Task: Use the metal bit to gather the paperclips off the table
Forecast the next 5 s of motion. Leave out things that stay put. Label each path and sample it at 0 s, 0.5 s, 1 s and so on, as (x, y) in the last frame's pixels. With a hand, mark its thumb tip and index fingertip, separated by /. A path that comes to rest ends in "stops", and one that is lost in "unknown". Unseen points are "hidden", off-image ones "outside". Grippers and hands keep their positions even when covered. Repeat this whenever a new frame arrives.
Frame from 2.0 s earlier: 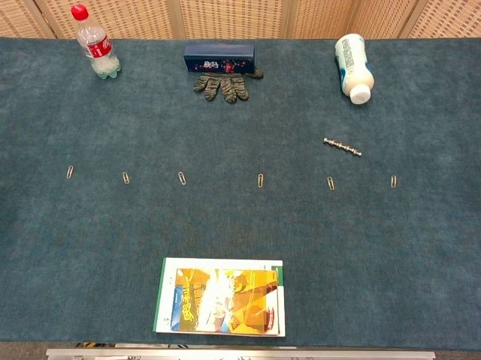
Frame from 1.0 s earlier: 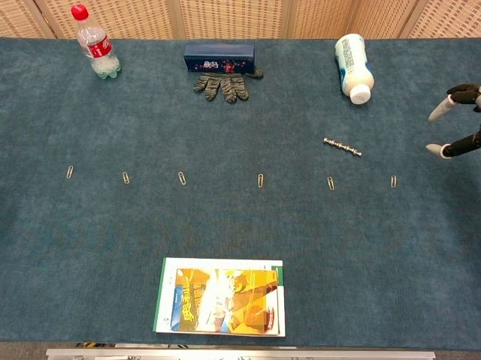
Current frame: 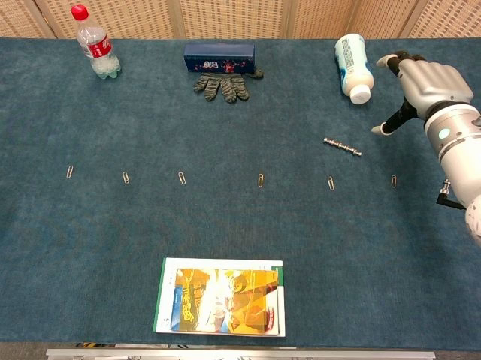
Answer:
right robot hand: (372, 130)/(377, 65) (365, 145)/(361, 79) (356, 148)/(347, 85) (350, 148)/(335, 85) (352, 145)/(338, 83) (352, 145)/(340, 94) (350, 151)/(338, 102) (350, 156)/(338, 107) (347, 157)/(333, 104) (349, 156)/(333, 97) (355, 151)/(343, 95)

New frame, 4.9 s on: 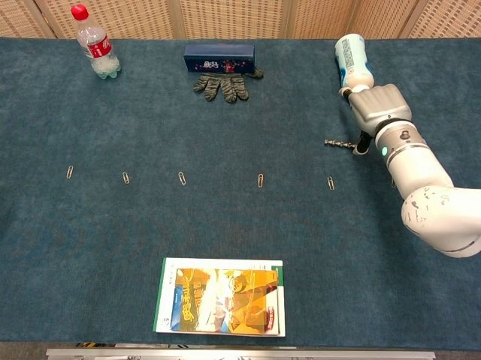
right robot hand: (354, 152)/(340, 94) (357, 147)/(352, 101) (352, 152)/(337, 93) (353, 150)/(341, 92) (351, 149)/(340, 99) (362, 154)/(355, 123) (363, 152)/(357, 131) (360, 148)/(356, 135) (360, 148)/(357, 139) stops

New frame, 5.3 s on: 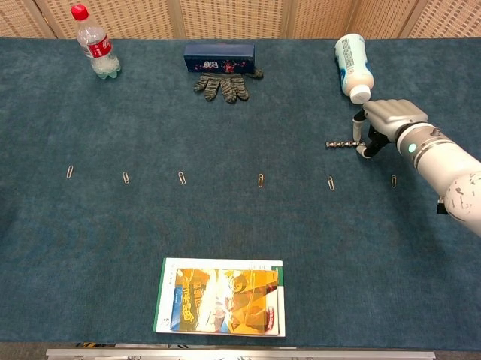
beaded metal bit: (345, 145) (345, 145) (345, 145) (348, 144) (365, 146) (391, 159) (411, 170) (424, 175) (416, 170) (404, 165) (373, 150)
metal paperclip: (394, 182) (394, 182) (394, 182) (394, 182) (394, 182) (394, 182) (394, 182) (394, 182) (390, 179) (383, 175) (353, 161)
right robot hand: (358, 148)/(357, 141) (356, 148)/(356, 142) (356, 149)/(355, 142) (360, 147)/(359, 141) (378, 146)/(377, 139) (406, 157)/(405, 150) (425, 168)/(424, 161) (438, 173)/(437, 166) (430, 169)/(429, 161) (419, 164)/(417, 156) (386, 147)/(385, 140)

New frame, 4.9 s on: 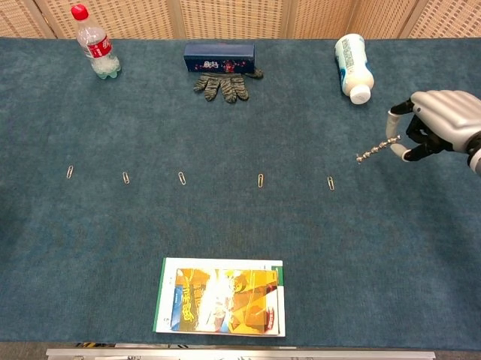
beaded metal bit: (379, 148) (351, 157) (345, 169) (337, 142) (303, 97) (262, 70) (230, 85) (214, 128) stops
metal paperclip: (358, 159) (332, 169) (328, 181) (319, 155) (285, 112) (246, 87) (223, 103) (224, 142) stops
metal paperclip: (331, 183) (331, 183) (330, 183) (320, 157) (286, 115) (246, 90) (224, 104) (224, 142) stops
right robot hand: (392, 146)/(391, 138) (363, 154)/(361, 146) (356, 165)/(354, 157) (349, 139)/(346, 132) (315, 93)/(313, 85) (273, 64)/(270, 55) (241, 63)/(232, 33) (236, 76)/(213, 5) (282, 78)/(264, 7) (371, 59)/(363, 0) (455, 59)/(466, 0)

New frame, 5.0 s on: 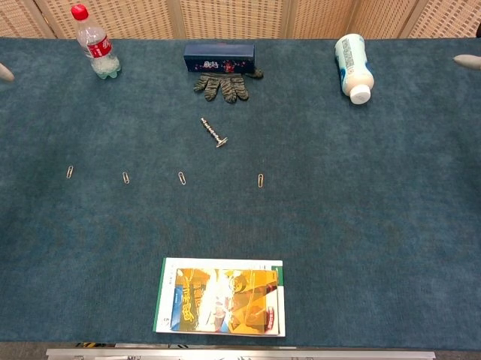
metal paperclip: (222, 142) (222, 142) (222, 142) (222, 142) (222, 142) (222, 142) (222, 142) (222, 142) (222, 142) (225, 139) (229, 134)
metal paperclip: (222, 142) (222, 142) (222, 142) (222, 142) (222, 142) (222, 142) (222, 142) (222, 142) (222, 142) (224, 139) (228, 135)
left robot hand: (0, 94)/(13, 79) (62, 89)/(86, 79) (108, 96)/(141, 72) (136, 94)/(169, 81) (156, 90)/(190, 90) (176, 100)/(210, 97) (185, 114)/(217, 110) (185, 117)/(217, 110) (179, 122)/(209, 117) (176, 121)/(205, 119) (177, 120)/(204, 119)

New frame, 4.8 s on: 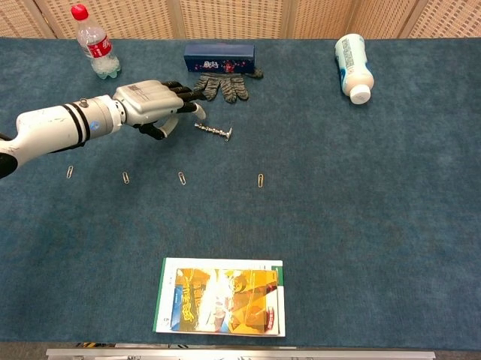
beaded metal bit: (213, 130) (213, 130) (208, 134) (205, 137) (205, 137) (203, 139) (201, 142) (201, 142) (201, 142) (200, 143) (198, 146)
metal paperclip: (229, 134) (229, 134) (223, 141) (219, 145) stops
metal paperclip: (228, 135) (228, 135) (223, 142) (219, 146) stops
left robot hand: (177, 119)/(204, 118) (177, 123)/(205, 122) (177, 127)/(200, 131) (178, 125)/(203, 127) (177, 124)/(205, 122) (174, 126)/(194, 133) (169, 124)/(187, 134) (166, 126)/(180, 139) (166, 128)/(182, 138) (166, 130)/(188, 137) (166, 131)/(184, 141)

